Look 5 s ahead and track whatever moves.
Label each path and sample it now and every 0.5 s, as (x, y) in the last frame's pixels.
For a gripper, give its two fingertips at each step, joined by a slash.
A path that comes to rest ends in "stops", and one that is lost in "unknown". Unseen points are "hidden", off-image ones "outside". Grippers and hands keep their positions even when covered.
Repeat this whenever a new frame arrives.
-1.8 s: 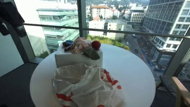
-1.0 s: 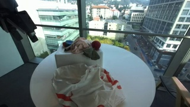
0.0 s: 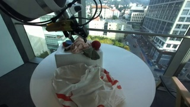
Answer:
red plush radish with green leaves: (92, 51) (92, 51) (93, 51) (92, 50) (87, 49) (74, 47) (62, 45) (64, 56) (69, 68) (73, 80) (73, 80)
gripper: (86, 42)/(74, 42) (91, 51)/(81, 51) (94, 52)/(84, 53) (91, 51)/(85, 50) (84, 51)/(83, 51) (72, 41)/(72, 41) (57, 39)/(57, 39) (69, 60)/(69, 60) (77, 74)/(75, 73) (83, 67)/(75, 65) (80, 40)/(71, 38)

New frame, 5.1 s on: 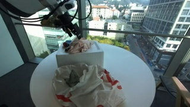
pink cloth: (80, 45) (80, 45) (80, 45) (79, 39) (76, 32) (62, 43) (55, 61) (60, 73) (71, 73) (78, 73) (82, 79)
gripper: (80, 38)/(72, 36) (81, 43)/(75, 39) (78, 47)/(75, 45) (76, 36)/(74, 35) (74, 23)/(72, 24) (57, 32)/(56, 32) (57, 55)/(56, 55) (63, 64)/(62, 64) (78, 65)/(76, 66) (78, 65)/(77, 65) (85, 75)/(83, 75)

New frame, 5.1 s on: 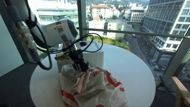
red plush radish with green leaves: hidden hidden hidden hidden hidden hidden hidden hidden hidden (69, 90) (65, 79)
pink cloth: (83, 80) (81, 80) (78, 81) (77, 81) (77, 81) (77, 81) (76, 82) (73, 84) (71, 87) (67, 90) (61, 89)
white and red plastic bag: (92, 88) (93, 88) (93, 88) (93, 88) (93, 88) (93, 88) (92, 88) (91, 89) (90, 89) (89, 89) (87, 88)
gripper: (86, 77)/(84, 77) (85, 75)/(80, 74) (82, 65)/(75, 63) (83, 76)/(78, 72) (93, 80)/(89, 75) (91, 80)/(87, 75) (91, 84)/(88, 78) (93, 87)/(90, 84) (88, 86)/(88, 85) (79, 91)/(79, 91) (77, 75)/(77, 76)

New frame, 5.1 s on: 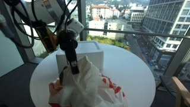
red plush radish with green leaves: (65, 78) (67, 86) (64, 102) (64, 102) (64, 102) (64, 102) (64, 102) (63, 103) hidden hidden hidden
pink cloth: (61, 89) (57, 95) (58, 97) (58, 97) (58, 97) (58, 97) (58, 98) (57, 97) (58, 93) (59, 89) (59, 89)
white and red plastic bag: (87, 87) (86, 92) (87, 93) (87, 93) (87, 93) (87, 93) (87, 92) (87, 91) (88, 87) (87, 84) (87, 84)
gripper: (78, 73)/(78, 73) (80, 76)/(80, 78) (82, 71)/(80, 74) (79, 64)/(76, 63) (75, 72)/(71, 66) (74, 82)/(70, 74) (73, 79)/(71, 76) (68, 74)/(68, 73) (71, 57)/(70, 56) (70, 48)/(69, 47) (67, 47)/(64, 43)

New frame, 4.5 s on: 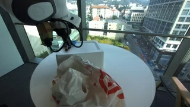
marker with black cap: (69, 47) (69, 47) (69, 47) (69, 47) (69, 47) (69, 47) (69, 50) (71, 60) hidden hidden hidden
blue sponge: (71, 43) (71, 43) (71, 43) (71, 43) (71, 43) (72, 44) (71, 48) (69, 52) (69, 54) stops
gripper: (69, 48)/(69, 47) (67, 47)/(63, 43) (71, 44)/(62, 40) (71, 47)/(62, 45) (70, 49)/(65, 49) (70, 48)/(67, 48) (70, 51)/(67, 51) (68, 62)/(65, 62) (80, 69)/(77, 68) (82, 57)/(75, 55) (74, 48)/(65, 46)

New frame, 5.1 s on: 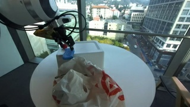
blue sponge: (69, 54) (69, 54) (69, 54) (71, 55) (70, 54) (63, 56) (61, 65) (65, 71) (69, 71) (72, 70) (73, 70)
gripper: (72, 50)/(63, 47) (71, 51)/(59, 51) (74, 53)/(62, 55) (77, 56)/(67, 59) (74, 57)/(70, 58) (69, 59)/(67, 59) (64, 73)/(62, 73) (74, 73)/(69, 72) (74, 59)/(64, 58) (67, 42)/(60, 40) (66, 45)/(64, 41)

